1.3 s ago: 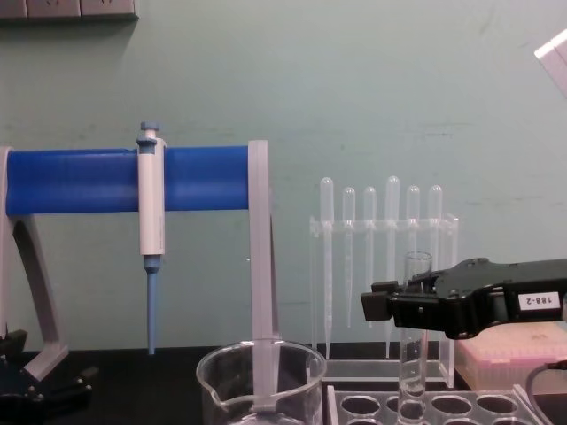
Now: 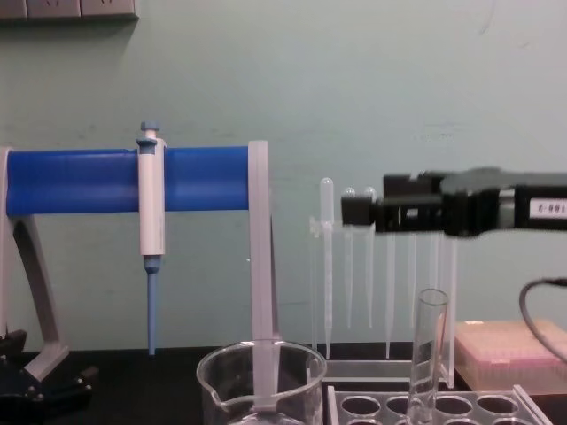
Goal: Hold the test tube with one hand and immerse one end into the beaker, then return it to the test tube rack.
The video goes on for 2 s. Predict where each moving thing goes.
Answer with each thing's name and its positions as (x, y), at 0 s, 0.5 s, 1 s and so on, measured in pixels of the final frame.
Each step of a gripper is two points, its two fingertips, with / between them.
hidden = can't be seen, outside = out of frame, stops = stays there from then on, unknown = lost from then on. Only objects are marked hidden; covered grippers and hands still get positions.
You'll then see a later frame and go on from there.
robot's right gripper: (351, 210)/(392, 183) (440, 197)/(502, 178) (511, 287)/outside (510, 312)/outside (511, 312)/outside

